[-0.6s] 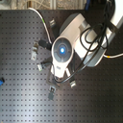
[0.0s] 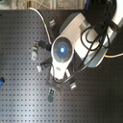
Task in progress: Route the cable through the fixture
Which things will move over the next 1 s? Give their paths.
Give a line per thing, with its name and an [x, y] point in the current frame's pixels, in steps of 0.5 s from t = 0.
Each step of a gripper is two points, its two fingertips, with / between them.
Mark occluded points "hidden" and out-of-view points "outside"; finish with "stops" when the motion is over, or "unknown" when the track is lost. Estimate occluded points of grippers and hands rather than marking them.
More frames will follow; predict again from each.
white cable: [65, 54] [65, 51] [65, 50]
robot's right gripper: [63, 57]/[63, 55] [62, 54]/[62, 52] [63, 51]/[63, 50]

